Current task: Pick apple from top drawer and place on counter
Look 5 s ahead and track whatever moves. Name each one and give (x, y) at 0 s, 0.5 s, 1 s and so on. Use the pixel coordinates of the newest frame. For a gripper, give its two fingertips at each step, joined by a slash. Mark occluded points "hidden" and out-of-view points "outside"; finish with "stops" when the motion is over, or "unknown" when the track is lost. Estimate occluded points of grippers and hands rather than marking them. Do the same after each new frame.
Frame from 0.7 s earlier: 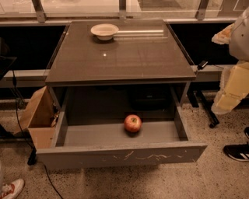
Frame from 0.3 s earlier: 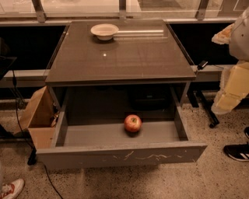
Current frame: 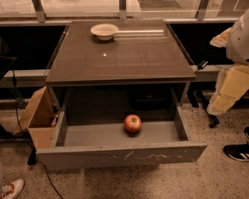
red apple: (133, 123) (133, 123) (133, 123) (133, 123) (133, 123) (133, 123) (133, 123) (133, 123) (132, 123) (132, 121) (134, 115)
robot gripper: (209, 111)/(211, 43) (184, 125)/(195, 70) (161, 128)/(177, 82) (147, 126)/(165, 86) (141, 129)/(160, 91) (132, 133)/(154, 99) (125, 136)/(149, 105) (122, 137)/(146, 110) (122, 134)/(139, 114) (124, 129)/(134, 115) (125, 123)/(135, 108)

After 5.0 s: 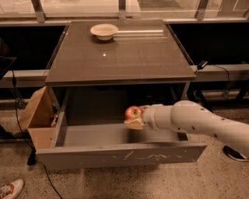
red apple: (134, 115) (143, 111) (146, 110) (150, 85) (153, 74) (153, 67) (147, 48) (141, 45) (140, 47) (141, 49) (143, 49)
robot gripper: (125, 123)/(135, 108) (133, 119)/(143, 103) (137, 118)/(147, 101) (140, 94)/(151, 76) (142, 83)/(154, 65) (142, 76)/(154, 58) (137, 56)/(148, 40) (132, 53)/(143, 39) (132, 53)/(142, 41) (133, 55)/(143, 43) (135, 55)/(145, 43)

